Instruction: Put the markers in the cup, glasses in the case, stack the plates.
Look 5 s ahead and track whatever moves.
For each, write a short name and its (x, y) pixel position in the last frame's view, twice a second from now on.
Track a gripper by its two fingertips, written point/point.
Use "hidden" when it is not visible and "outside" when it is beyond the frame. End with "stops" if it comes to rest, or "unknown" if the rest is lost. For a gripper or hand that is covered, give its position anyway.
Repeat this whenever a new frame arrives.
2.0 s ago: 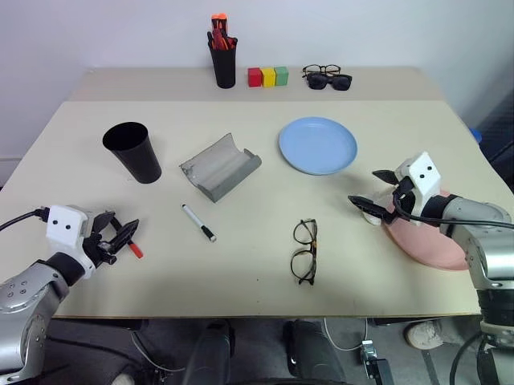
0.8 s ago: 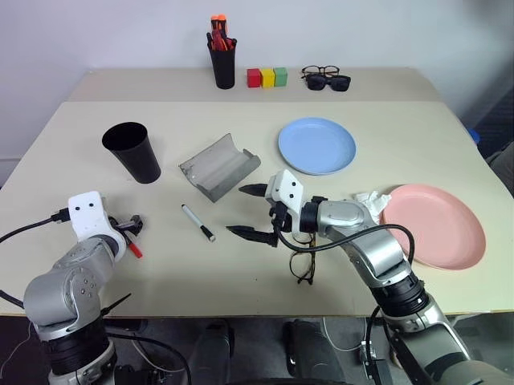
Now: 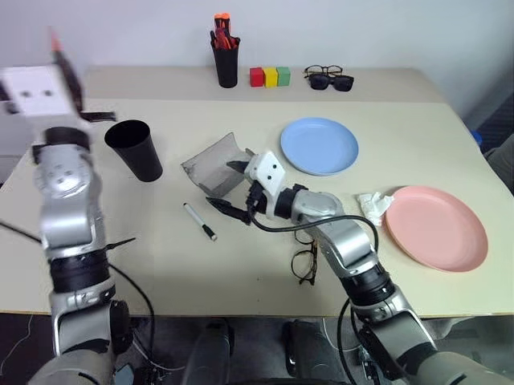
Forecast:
black marker with red cap: (66, 71) (115, 111) hidden (135, 144) (135, 144) (135, 144) (135, 144) (135, 144) hidden (135, 144) (135, 144)
white marker with black cap: (198, 223) (198, 223) (198, 223) (198, 223) (187, 204) (174, 180) (82, 84) (111, 124) hidden (124, 160) (124, 160)
grey glasses case: (219, 168) (219, 168) (219, 168) (219, 168) (219, 168) (219, 168) (219, 168) (219, 168) (219, 168) (216, 168) (231, 184)
left gripper: (55, 53)/(61, 51) (107, 95)/(112, 94) (66, 83)/(119, 80) (141, 202)/(184, 203) (171, 196)/(190, 198) (171, 172)/(180, 172) (71, 67)/(83, 66) (104, 103)/(112, 102) (155, 100)/(199, 120) (214, 180)/(230, 188) (225, 182)/(237, 201)
right gripper: (206, 198)/(226, 164) (208, 190)/(230, 158) (208, 190)/(230, 158) (227, 184)/(247, 151) (223, 190)/(242, 155) (222, 195)/(240, 160) (205, 196)/(225, 160) (199, 195)/(220, 160) (232, 190)/(251, 156) (250, 191)/(271, 160) (280, 215)/(301, 194)

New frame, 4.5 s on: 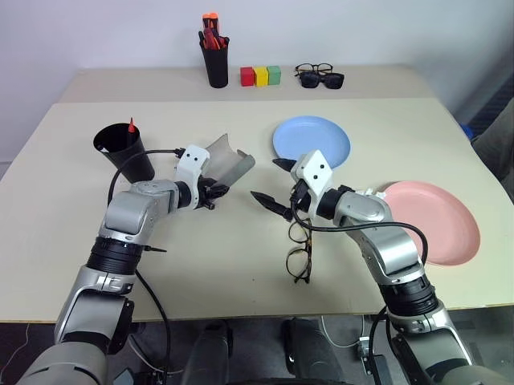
grey glasses case: (216, 168) (231, 184) (245, 200) stops
tortoiseshell glasses: (304, 251) (304, 251) (304, 251) (301, 251) (323, 277) (323, 276) (324, 276) (324, 276) (318, 269) (312, 263) (290, 245)
left gripper: (214, 180)/(230, 188) (225, 182)/(237, 201) (237, 185)/(243, 213) (218, 209)/(231, 237) (212, 208)/(226, 233) (212, 209)/(226, 234) (212, 209)/(227, 234) (213, 209)/(227, 234) (214, 210)/(228, 234) (214, 210)/(229, 234) (199, 203)/(216, 226)
right gripper: (250, 191)/(271, 160) (280, 215)/(301, 194) (311, 240)/(331, 228) (296, 245)/(302, 243) (310, 241)/(314, 240) (316, 239)/(321, 246) (313, 240)/(320, 259) (315, 243)/(321, 269) (313, 246)/(317, 263) (311, 250)/(313, 257) (294, 236)/(295, 238)

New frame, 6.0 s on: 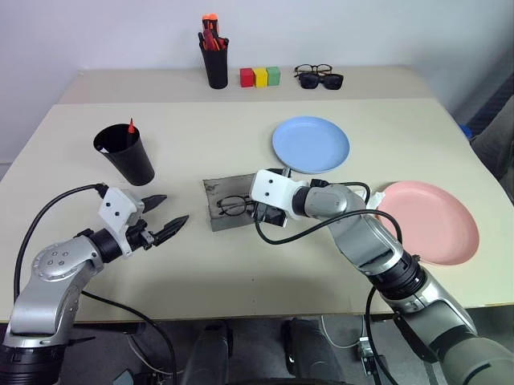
grey glasses case: (245, 200) (245, 200) (245, 200) (243, 200) (244, 200) (249, 199) (243, 202) (243, 220) stops
blue plate: (316, 145) (316, 145) (316, 145) (316, 145) (316, 145) (316, 145) (316, 145) (316, 145) (316, 145) (363, 135) (428, 207)
left gripper: (168, 197)/(190, 216) (169, 191)/(191, 209) (169, 188)/(191, 206) (170, 187)/(191, 205) (176, 178)/(195, 193) (203, 159)/(208, 163) (237, 168)/(240, 171) (234, 205)/(237, 210) (226, 196)/(229, 201) (235, 189)/(238, 193) (251, 191)/(253, 195)
right gripper: (247, 204)/(250, 200) (245, 205)/(247, 200) (242, 206)/(244, 201) (239, 206)/(243, 199) (238, 210)/(249, 192) (254, 209)/(267, 170) (284, 215)/(302, 180) (296, 191)/(319, 162) (310, 174)/(321, 161) (354, 170)/(360, 160) (390, 217)/(402, 196)

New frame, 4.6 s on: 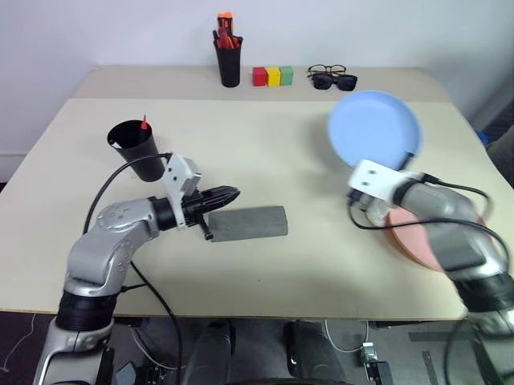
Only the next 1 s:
blue plate: (374, 132) (441, 226) (444, 227)
left gripper: (238, 188)/(240, 192) (254, 192)/(256, 196) (245, 194)/(248, 198)
right gripper: (365, 169)/(370, 160) (396, 229)/(410, 205) (369, 211)/(383, 198)

